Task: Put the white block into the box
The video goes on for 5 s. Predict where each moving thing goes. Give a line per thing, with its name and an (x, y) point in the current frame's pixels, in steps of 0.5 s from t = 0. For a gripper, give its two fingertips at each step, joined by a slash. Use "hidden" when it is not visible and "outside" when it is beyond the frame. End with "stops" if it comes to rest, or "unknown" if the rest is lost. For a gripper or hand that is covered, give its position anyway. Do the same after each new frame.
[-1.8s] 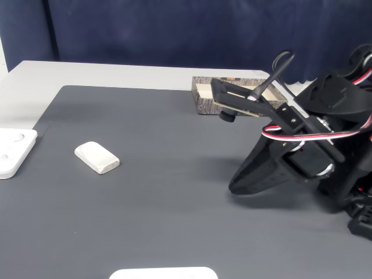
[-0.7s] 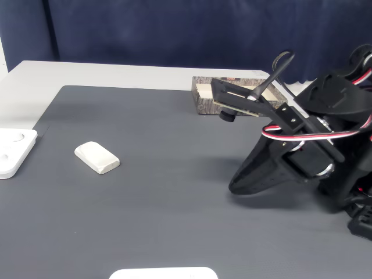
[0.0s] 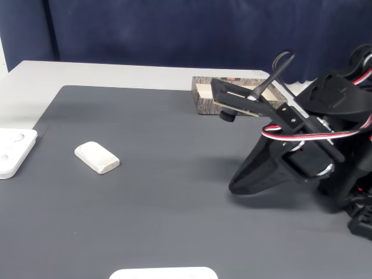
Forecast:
gripper: (230, 186)/(231, 186) (230, 185)/(230, 185) (231, 187)/(231, 187) (215, 151)/(215, 151) (183, 143)/(183, 144) (131, 142)/(131, 142) (91, 145)/(91, 145) (82, 147)/(81, 147) (95, 147)/(95, 147) (90, 144)/(90, 144) (94, 147)/(94, 147)

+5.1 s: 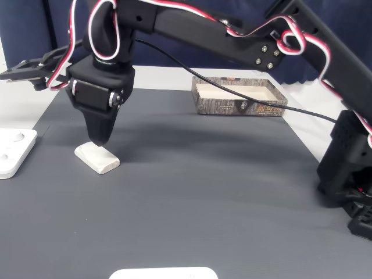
white block: (97, 158) (97, 158) (97, 158) (97, 158) (97, 158) (97, 158) (97, 158) (98, 157) (103, 153) (107, 148) (115, 132)
gripper: (93, 146)/(93, 146) (87, 141)/(87, 141) (81, 136)/(81, 137) (88, 138)/(89, 153) (94, 138)/(95, 156) (98, 152)/(99, 171) (92, 151)/(91, 170) (94, 155)/(93, 170) (95, 155)/(95, 164) (98, 155)/(98, 165) (105, 130)/(105, 140)

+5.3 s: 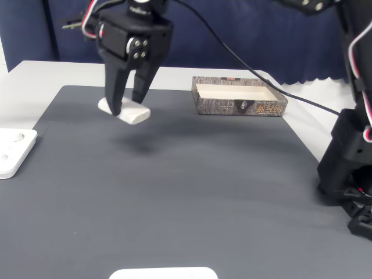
white block: (124, 110) (195, 89) (211, 87) (226, 85) (242, 83) (239, 84) (236, 91) (231, 98) stops
gripper: (119, 108)/(119, 116) (188, 86)/(189, 93) (228, 85)/(221, 87) (234, 74)/(225, 74) (241, 77)/(231, 76) (236, 78)/(229, 74) (233, 88)/(226, 84) (227, 93)/(220, 89) (227, 93)/(209, 83) (224, 85)/(206, 73) (221, 55)/(200, 42)

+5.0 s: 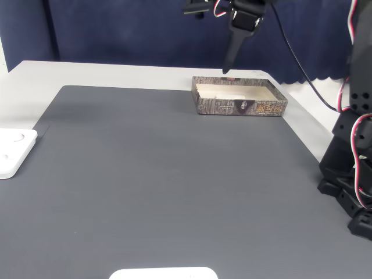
gripper: (221, 55)/(200, 42) (229, 59)/(212, 53) (236, 78)/(236, 78) (210, 133)/(210, 133) (226, 186)/(226, 186) (225, 189)/(225, 190) (229, 178)/(229, 178) (232, 180)/(232, 184) (231, 176)/(231, 177) (230, 174)/(230, 174) (230, 174)/(230, 174)

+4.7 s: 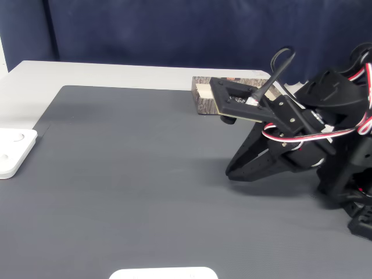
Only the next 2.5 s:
gripper: (230, 174)/(230, 174) (230, 174)/(230, 174) (230, 174)/(230, 174) (231, 180)/(231, 180) (232, 185)/(232, 185) (232, 185)/(232, 185)

